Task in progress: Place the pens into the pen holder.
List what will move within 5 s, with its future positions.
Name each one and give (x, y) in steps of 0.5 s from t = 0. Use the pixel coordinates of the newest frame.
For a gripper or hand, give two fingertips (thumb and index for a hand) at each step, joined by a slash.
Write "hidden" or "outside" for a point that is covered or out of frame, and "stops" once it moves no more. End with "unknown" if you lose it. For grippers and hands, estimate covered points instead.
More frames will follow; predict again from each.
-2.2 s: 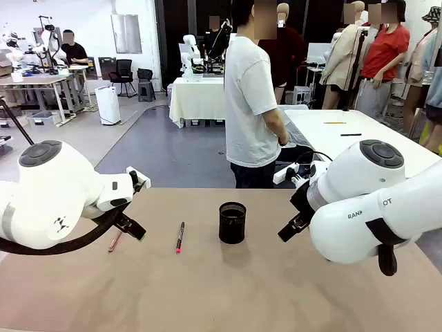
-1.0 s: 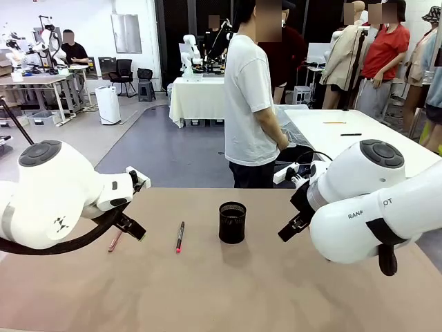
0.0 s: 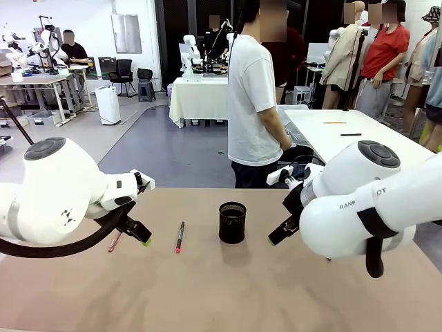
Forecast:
yellow pencil: (335, 122) hidden hidden hidden (335, 122) (335, 122) (335, 122) (335, 122) (335, 122) (335, 122) (323, 118)
hand on the left: (291, 144)/(287, 149) (288, 157)/(284, 162) (286, 171)/(282, 175) (281, 175)/(277, 180) (276, 178)/(272, 183) (278, 177)/(274, 180) (280, 177)/(276, 180) (281, 176)/(277, 179) (268, 176)/(264, 180) (260, 175)/(256, 179) (285, 146)/(282, 151)
hand on the right: outside outside outside outside outside outside outside outside (324, 115)/(329, 116) (324, 120)/(331, 121) (315, 117)/(320, 119)
robot's left gripper: (147, 243)/(125, 231) (147, 223)/(127, 213) (135, 186)/(119, 177) (121, 147)/(106, 138) (119, 129)/(105, 119) (119, 125)/(104, 115) (120, 127)/(106, 117) (120, 127)/(106, 117) (120, 127)/(106, 117) (105, 165)/(83, 152) (108, 182)/(82, 174)
robot's right gripper: (293, 228)/(270, 243) (294, 212)/(274, 224) (308, 177)/(294, 188) (321, 152)/(312, 161) (327, 133)/(319, 142) (332, 122)/(324, 130) stops

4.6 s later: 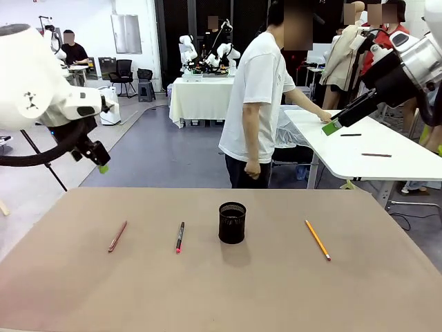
reddish-brown pen: (117, 237) (117, 237) (117, 237) (117, 237) (117, 237) (117, 237) (117, 237) (117, 237) (117, 237) (119, 224) (121, 211)
yellow pencil: (335, 122) (319, 117) (311, 118) (313, 124) (313, 119) (314, 114) (312, 111) (301, 113) (291, 115) (294, 114) (298, 113)
black marker with pink cap: (351, 135) (351, 135) (351, 135) (348, 133) (335, 126) (321, 118) (308, 112) (300, 113) (292, 113) stops
reddish-brown pen: (376, 155) (376, 155) (376, 155) (376, 155) (376, 155) (376, 155) (376, 155) (376, 155) (376, 154) (348, 140) (320, 126)
hand on the left: (259, 175)/(255, 179) (291, 138)/(289, 144) (311, 119)/(311, 125) (314, 124)/(314, 129) (315, 120)/(315, 125) (316, 116)/(317, 121) (321, 116)/(322, 122) (343, 135)/(342, 139) (365, 153)/(363, 157) (342, 140)/(341, 144) (318, 127)/(320, 132)
hand on the right: (325, 121)/(331, 122) (313, 116)/(318, 118) (313, 116)/(319, 120) (326, 121)/(335, 126) (320, 117)/(326, 121) (313, 113)/(318, 117) (307, 110)/(310, 114) (300, 111)/(302, 115) (294, 112)/(294, 117) (295, 112)/(296, 116) (296, 112)/(299, 116)
robot's left gripper: (103, 171)/(80, 159) (108, 182)/(82, 174) (109, 185)/(83, 177) (120, 208)/(94, 200) (125, 220)/(100, 214) (126, 220)/(102, 215) (130, 226)/(106, 222) (134, 226)/(110, 223) (129, 228)/(118, 227) (123, 228)/(120, 228) (122, 219)/(119, 219)

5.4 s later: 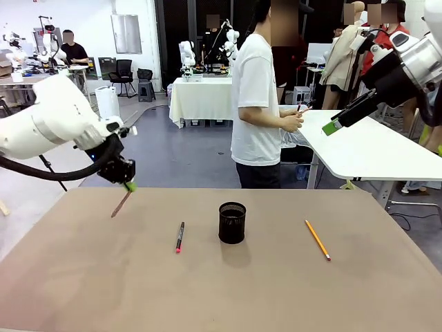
reddish-brown pen: (123, 201) (131, 180) (136, 162) (139, 151) (141, 141) stops
yellow pencil: (301, 113) (284, 123) (265, 137) (244, 156) (223, 175) (226, 208) (228, 213) stops
black marker with pink cap: (297, 113) (283, 123) (276, 132) (279, 139) (282, 147) (282, 150) (268, 152) (251, 147) (257, 149) (263, 151) (260, 152)
reddish-brown pen: (298, 114) (282, 126) (274, 136) (278, 144) (282, 151) (281, 154) (266, 155) (243, 157) (238, 184) (232, 211) (230, 222)
hand on the left: (300, 117)/(303, 122) (285, 123)/(287, 129) (267, 132)/(268, 139) (243, 146)/(243, 154) (219, 160)/(218, 169) (224, 186)/(219, 194) (232, 164)/(221, 173) (244, 142)/(240, 147) (238, 145)/(233, 152) (232, 149)/(226, 156) (236, 149)/(231, 157)
hand on the right: (298, 111)/(302, 116) (284, 121)/(287, 127) (277, 130)/(278, 138) (279, 137)/(279, 147) (282, 144)/(279, 156) (281, 147)/(277, 160) (268, 149)/(262, 160) (252, 146)/(249, 154) (256, 147)/(252, 155) (261, 149)/(256, 156) (261, 149)/(259, 158)
robot's left gripper: (134, 191)/(131, 191) (143, 161)/(142, 161) (139, 154)/(139, 153) (141, 150)/(141, 149) (143, 125)/(143, 123) (139, 124)/(139, 122) stops

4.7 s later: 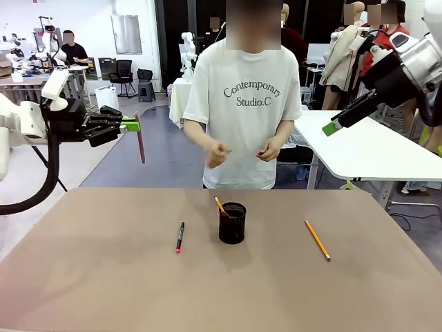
reddish-brown pen: (140, 139) (140, 139) (140, 139) (140, 139) (140, 139) (140, 139) (140, 139) (140, 139) (185, 158) (221, 182) (231, 180)
black marker with pink cap: (265, 152) (257, 153) (241, 172) (227, 209) (231, 222) stops
hand on the left: (230, 150)/(224, 158) (241, 149)/(235, 155) (237, 163)/(232, 168) (229, 175)/(228, 177) (228, 169)/(229, 170) (213, 183)/(209, 188) (210, 185)/(207, 190) (201, 181)/(198, 185) (198, 182)/(195, 186) (191, 181)/(188, 186) (188, 182)/(185, 187)
hand on the right: (263, 149)/(258, 156) (260, 149)/(259, 159) (269, 155)/(274, 167) (288, 172)/(295, 181) (290, 183)/(295, 189) (291, 183)/(296, 189) (278, 184)/(280, 189) outside (267, 174)/(269, 179) (263, 170)/(265, 175) (268, 181)/(272, 186)
robot's left gripper: (139, 125)/(140, 123) (139, 125)/(140, 123) (139, 125)/(140, 123) (139, 125)/(140, 123) (139, 125)/(140, 123) (139, 125)/(140, 123) (139, 125)/(140, 123) (140, 126)/(140, 124) (185, 143)/(186, 140) (227, 176)/(227, 173) (235, 167)/(235, 165)

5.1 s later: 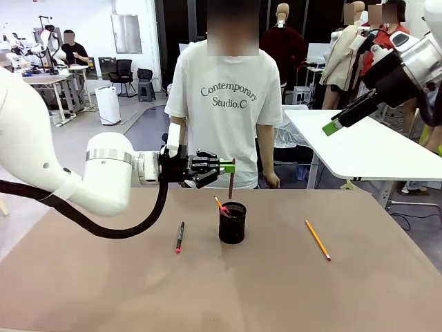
reddish-brown pen: (231, 178) (230, 183) (234, 189) (240, 196) (237, 204) (235, 212) (233, 221) stops
hand on the right: (269, 184)/(274, 189) (282, 176)/(289, 178) (279, 173)/(285, 176) (266, 174)/(269, 179) outside outside outside outside outside outside outside
robot's left gripper: (235, 168)/(235, 166) (234, 171)/(234, 168) (239, 178)/(239, 176) (243, 185)/(243, 183) (243, 187)/(240, 176) (241, 191)/(237, 173) (241, 191)/(237, 173) (238, 190)/(235, 171) (211, 174)/(211, 153) (192, 178)/(192, 157) (192, 178)/(192, 157)

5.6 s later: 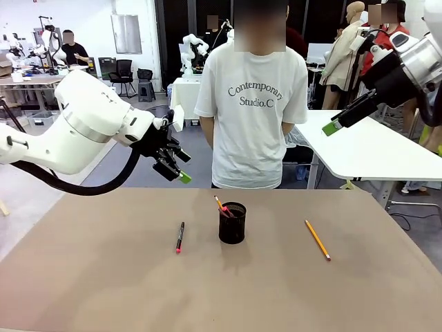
robot's left gripper: (189, 180)/(190, 160) (178, 197)/(177, 178) (160, 215)/(151, 200) (166, 214)/(155, 200) (174, 224)/(150, 216) (202, 220)/(175, 220) (193, 227)/(166, 226) (189, 232)/(161, 230) (191, 229)/(164, 228) stops

